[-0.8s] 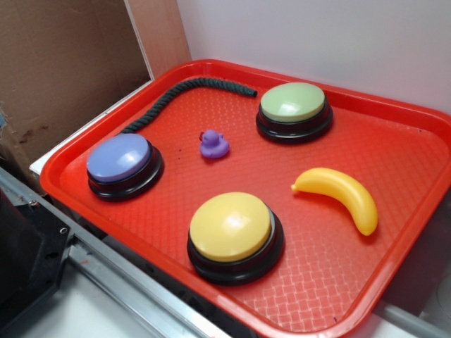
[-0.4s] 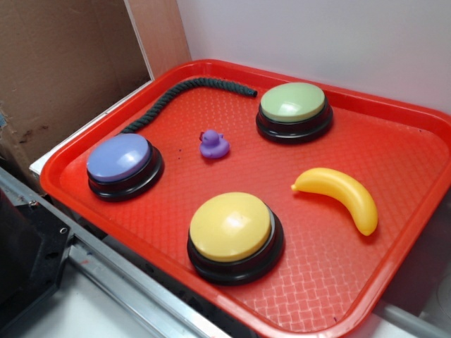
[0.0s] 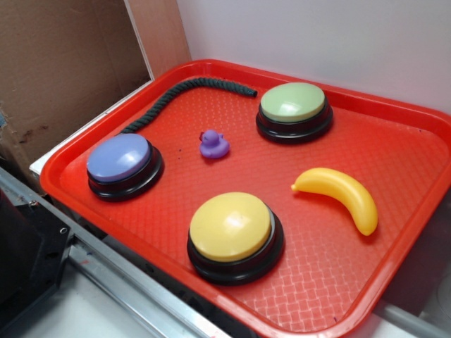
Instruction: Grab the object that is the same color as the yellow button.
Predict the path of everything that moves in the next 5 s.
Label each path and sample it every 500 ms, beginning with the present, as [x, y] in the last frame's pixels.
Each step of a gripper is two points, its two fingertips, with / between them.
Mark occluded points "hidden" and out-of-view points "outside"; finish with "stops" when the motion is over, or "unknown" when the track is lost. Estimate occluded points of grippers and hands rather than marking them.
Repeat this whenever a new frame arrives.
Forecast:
yellow toy banana: [342, 192] [342, 192] [342, 192] [342, 192] [342, 192] [342, 192] [342, 192] [342, 192] [342, 194] [329, 182] [268, 111]
robot's right gripper: outside outside outside [344, 34]/[322, 71] [351, 117]/[314, 153] [319, 170]/[277, 203] [309, 154]/[274, 185] [326, 169]/[292, 201] [339, 183]/[307, 214] [332, 195]/[312, 218] [280, 145]/[265, 172]

